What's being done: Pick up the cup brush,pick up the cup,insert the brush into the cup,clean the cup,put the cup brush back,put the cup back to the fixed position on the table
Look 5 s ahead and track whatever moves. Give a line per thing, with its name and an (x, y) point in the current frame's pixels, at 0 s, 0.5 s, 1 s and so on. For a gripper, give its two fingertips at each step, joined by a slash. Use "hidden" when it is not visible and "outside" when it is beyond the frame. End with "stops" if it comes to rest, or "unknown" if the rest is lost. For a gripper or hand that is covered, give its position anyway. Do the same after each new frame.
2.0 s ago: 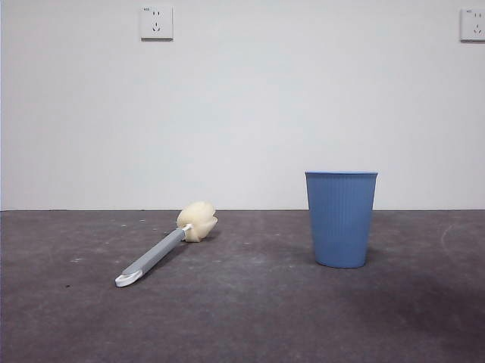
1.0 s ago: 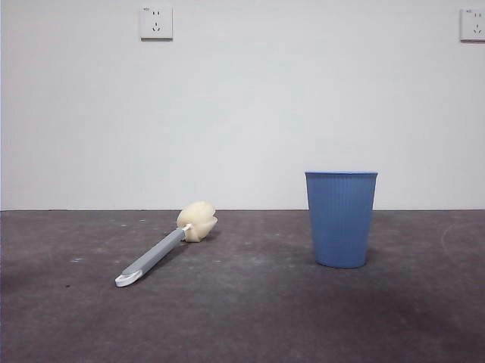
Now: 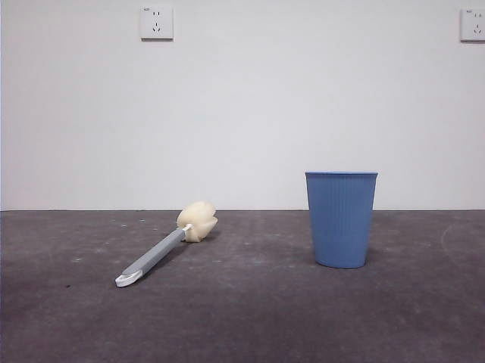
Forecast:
cup brush with grey handle and sponge head: (167, 244) (167, 244) (167, 244) (167, 244) (167, 244) (167, 244) (167, 244) (167, 244) (167, 244) (153, 239) (110, 111)
left gripper: outside outside outside outside outside (62, 147)/(123, 114) (120, 220)/(186, 214) (120, 247)/(187, 247) (121, 260)/(165, 265) (119, 254)/(136, 260) (62, 123)/(74, 127)

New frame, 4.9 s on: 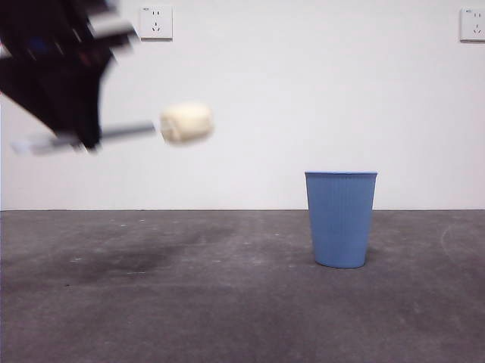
cup brush with grey handle and sponge head: (121, 132) (80, 60) (56, 37) (52, 41) (52, 41) (55, 55) (75, 102) (120, 151) (159, 173) (150, 199) (133, 202)
blue ribbed plastic cup: (341, 219) (341, 219) (341, 219) (341, 219) (344, 214) (337, 192) (358, 183) (398, 200) (382, 210) (366, 217) (363, 220)
left gripper: (78, 144)/(92, 148) (22, 72)/(30, 76) (0, 48)/(2, 51) (0, 50)/(0, 54) (0, 50)/(0, 54) (0, 61)/(0, 65) (0, 104)/(0, 108) (12, 154)/(12, 159) (52, 182)/(44, 186) (41, 208)/(34, 212) (19, 210)/(15, 214)
right gripper: outside (346, 185)/(421, 203) (320, 209)/(391, 221) (305, 226)/(367, 232) (309, 221)/(364, 226) (305, 202)/(356, 203) (343, 212)/(377, 193) (412, 249)/(406, 206) (405, 264)/(386, 213) (390, 273)/(369, 217) (386, 275)/(365, 218)

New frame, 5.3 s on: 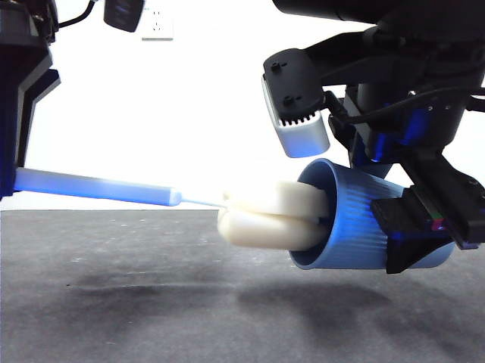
cup brush with grey handle and sponge head: (117, 190) (193, 194) (185, 215) (128, 197) (127, 175) (157, 195) (162, 238) (162, 244) stops
blue ribbed plastic cup: (369, 219) (361, 217) (365, 214) (394, 172) (405, 85) (392, 39) (389, 40) (370, 52) (344, 121) (331, 195) (337, 211)
left gripper: (0, 195)/(0, 200) (104, 203)/(97, 209) (102, 230)/(94, 235) (39, 211)/(37, 216) (75, 191)/(86, 197) (129, 214)/(147, 219) (134, 257)/(154, 262) (117, 219)/(152, 217) (72, 112)/(116, 96) (29, 30)/(72, 5) (20, 26)/(63, 1)
right gripper: (392, 271)/(371, 216) (387, 273)/(365, 216) (389, 268)/(368, 213) (398, 218)/(402, 172) (377, 112)/(428, 90) (353, 48)/(424, 51) (350, 48)/(421, 53) (333, 62)/(398, 71) (313, 133)/(368, 138) (305, 207)/(354, 207) (311, 233)/(363, 233)

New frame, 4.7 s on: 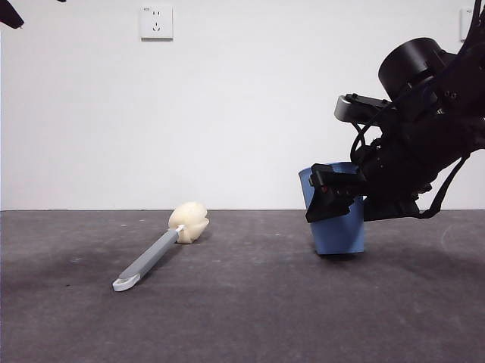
blue ribbed plastic cup: (333, 208) (340, 214) stops
left gripper: (20, 26)/(63, 1) (20, 26)/(63, 1) (16, 28)/(59, 3) (9, 27)/(51, 2) (6, 25)/(47, 0) outside outside outside outside outside outside
right gripper: (308, 219)/(356, 219) (314, 245)/(369, 245) (345, 212)/(411, 225) outside outside outside outside outside outside outside outside

